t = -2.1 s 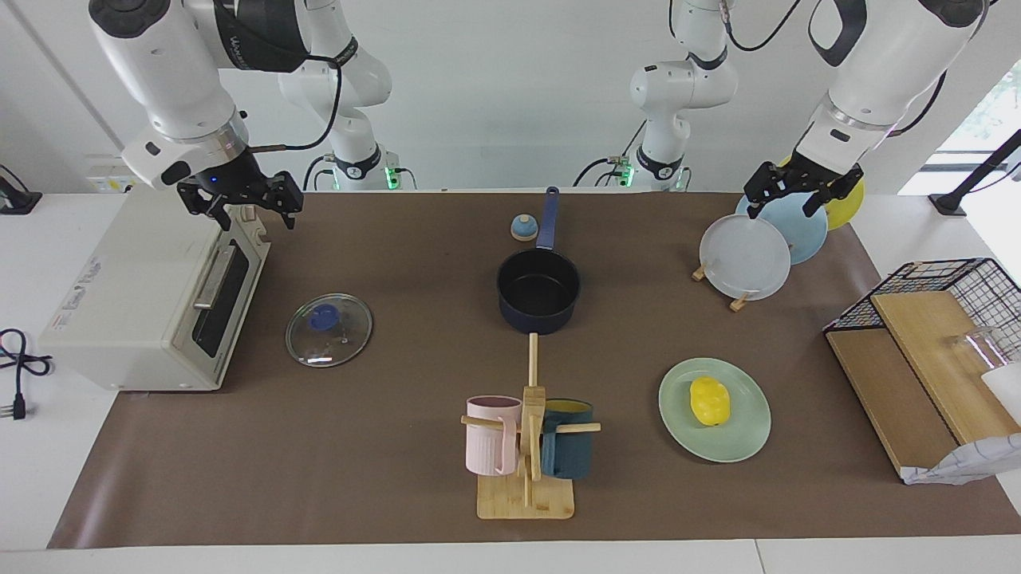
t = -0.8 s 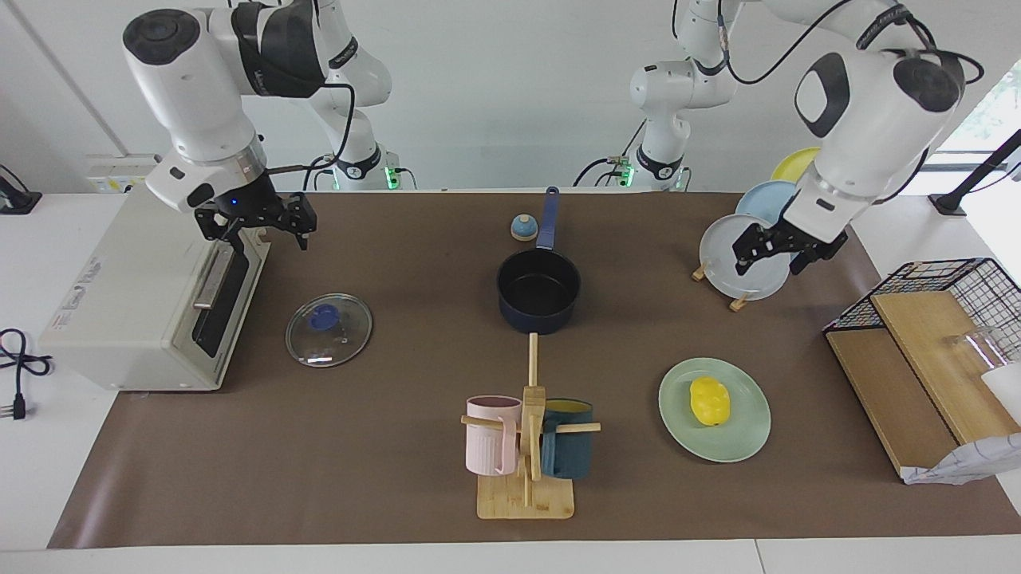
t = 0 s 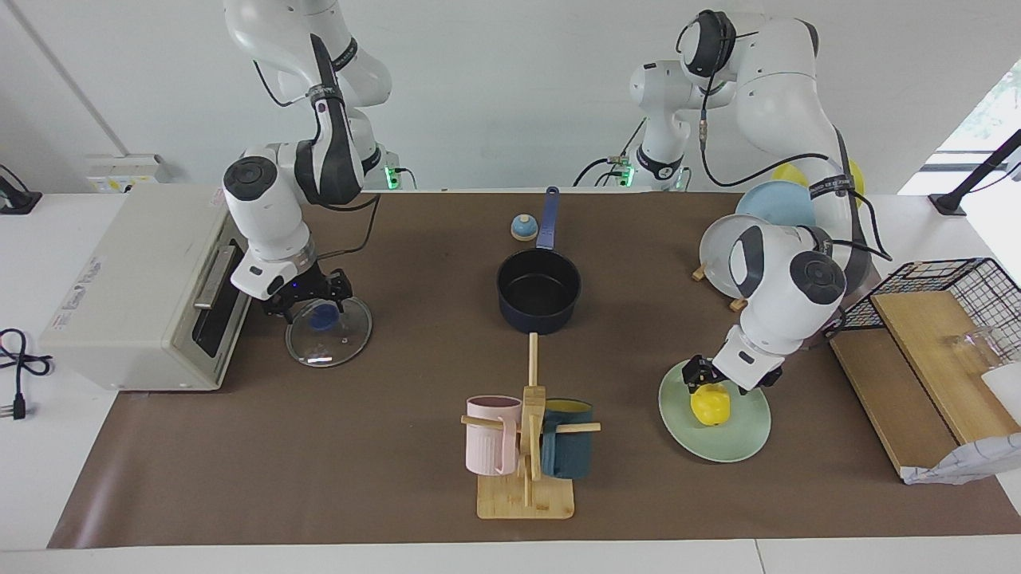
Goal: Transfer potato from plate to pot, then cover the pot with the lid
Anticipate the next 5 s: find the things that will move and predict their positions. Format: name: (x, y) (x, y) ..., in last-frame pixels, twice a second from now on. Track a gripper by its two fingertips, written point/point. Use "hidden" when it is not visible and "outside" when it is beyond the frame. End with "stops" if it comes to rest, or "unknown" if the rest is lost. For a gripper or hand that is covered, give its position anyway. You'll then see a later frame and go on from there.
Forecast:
yellow potato: (710, 400) (710, 400) (710, 400) (711, 399) (703, 370) (619, 316) (551, 289) (547, 287) (541, 286) stops
glass lid with blue knob: (329, 330) (329, 330) (329, 330) (329, 330) (325, 327) (316, 295) (312, 267) (313, 263) (313, 262) (313, 262) (344, 262)
robot's left gripper: (694, 390)/(741, 392) (698, 403)/(745, 403) (699, 410)/(746, 410) (708, 413)/(737, 413) (703, 395)/(732, 393) (603, 314)/(633, 310) (535, 294)/(562, 293) (530, 296)/(556, 296) (527, 295)/(551, 294) (525, 297)/(551, 295) (538, 284)/(582, 279)
robot's right gripper: (292, 320)/(339, 310) (296, 322)/(342, 311) (301, 322)/(345, 311) (304, 323)/(343, 313) (307, 322)/(338, 314) (296, 299)/(330, 290) (288, 245)/(328, 234) stops

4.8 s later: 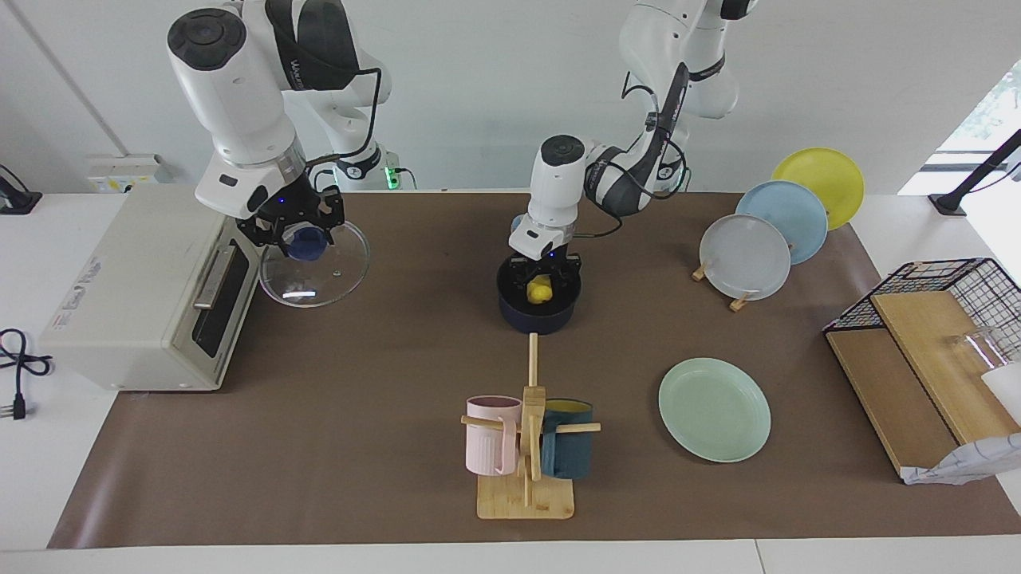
glass lid with blue knob: (313, 262) (378, 263) (464, 267) (528, 274) (536, 278) stops
robot's left gripper: (523, 293)/(562, 291) (600, 267)/(649, 263) (754, 247)/(806, 248) (752, 238)/(805, 240) (758, 205)/(812, 206) (766, 207)/(820, 208) stops
robot's right gripper: (288, 252)/(327, 241) (313, 253)/(351, 243) (461, 252)/(496, 248) (510, 265)/(541, 262) (523, 269)/(553, 267) (524, 270)/(554, 268) (524, 271)/(555, 269) (520, 270)/(563, 266) (472, 262)/(521, 261) (295, 240)/(353, 235) (256, 236)/(314, 236)

